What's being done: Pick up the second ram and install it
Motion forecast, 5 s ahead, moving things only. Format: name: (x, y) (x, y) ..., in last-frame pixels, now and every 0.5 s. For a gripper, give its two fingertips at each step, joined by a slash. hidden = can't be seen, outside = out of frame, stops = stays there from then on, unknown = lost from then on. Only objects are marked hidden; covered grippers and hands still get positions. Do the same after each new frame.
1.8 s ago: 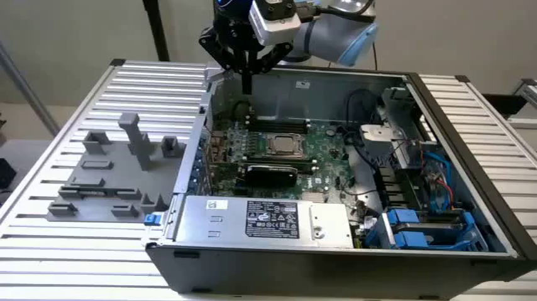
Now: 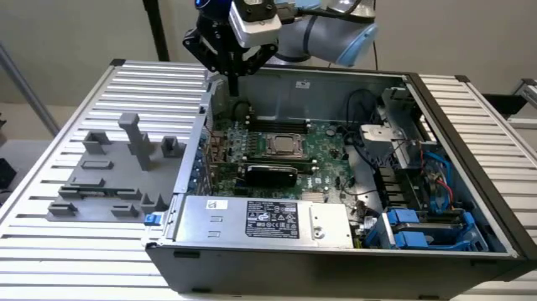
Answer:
gripper: (236, 94)/(236, 94) (221, 96)/(221, 96) (206, 97)/(206, 97) (191, 97)/(191, 97) (176, 99)/(176, 99) (162, 102)/(162, 102) (148, 105)/(148, 105) (135, 109)/(135, 109) (122, 113)/(122, 113) (109, 117)/(109, 117) (96, 121)/(96, 121)

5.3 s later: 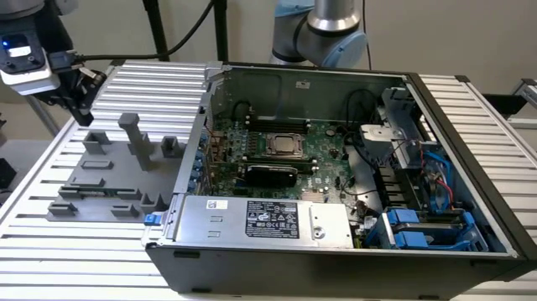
gripper: (89, 123)/(89, 123) (81, 127)/(81, 127) (77, 132)/(77, 132) (73, 137)/(73, 137) (72, 140)/(72, 140) stops

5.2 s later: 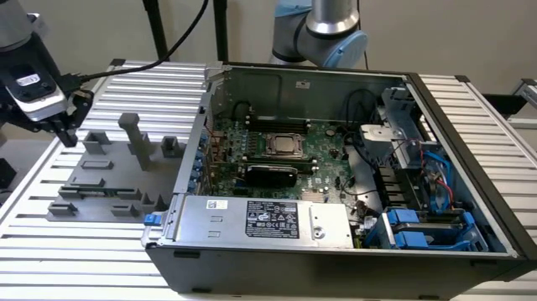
gripper: (73, 144)/(73, 144) (74, 146)/(74, 146) (75, 147)/(75, 147) (75, 149)/(75, 149) (76, 150)/(76, 150) (76, 152)/(76, 152) (77, 153)/(77, 153) (78, 155)/(78, 155) (79, 156)/(79, 156) stops

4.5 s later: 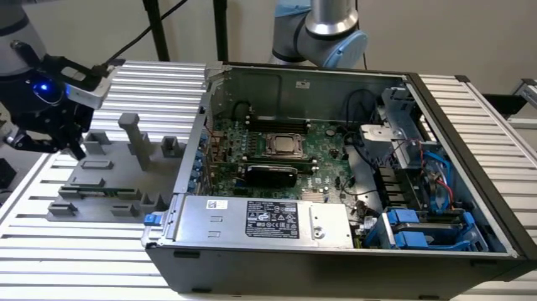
gripper: (80, 157)/(80, 157) (81, 159)/(81, 159) (83, 160)/(83, 160) (84, 161)/(84, 161) (86, 163)/(86, 163) (87, 166)/(87, 166) (87, 167)/(87, 167) (87, 169)/(87, 169) (95, 149)/(73, 186) (97, 152)/(75, 189) (98, 156)/(77, 194)

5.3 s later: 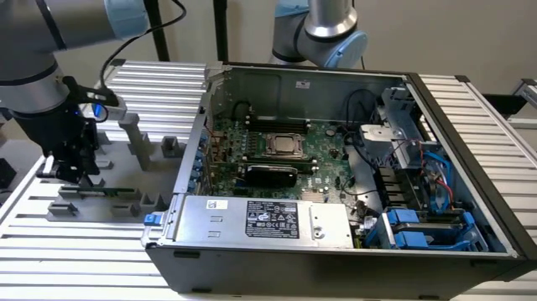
gripper: (99, 159)/(78, 196) (100, 162)/(81, 200) (104, 165)/(84, 202) (106, 167)/(87, 204) (108, 169)/(89, 206) (109, 170)/(91, 207) (110, 170)/(92, 207) (104, 192)/(104, 192) stops

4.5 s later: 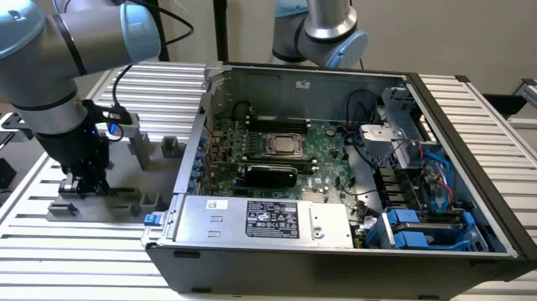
green RAM stick: (99, 192) (99, 192) (99, 193) (98, 194) (97, 194) (95, 192) (94, 190) (92, 188) (91, 185) (86, 178) (81, 169)
gripper: (105, 193)/(105, 193) (105, 193)/(105, 193) (105, 193)/(105, 193) (104, 194)/(104, 194) (103, 196)/(103, 196) (102, 197)/(102, 197) (102, 197)/(102, 197) (99, 193)/(99, 193) (95, 187)/(95, 187) (90, 179)/(90, 179) (84, 171)/(84, 171)

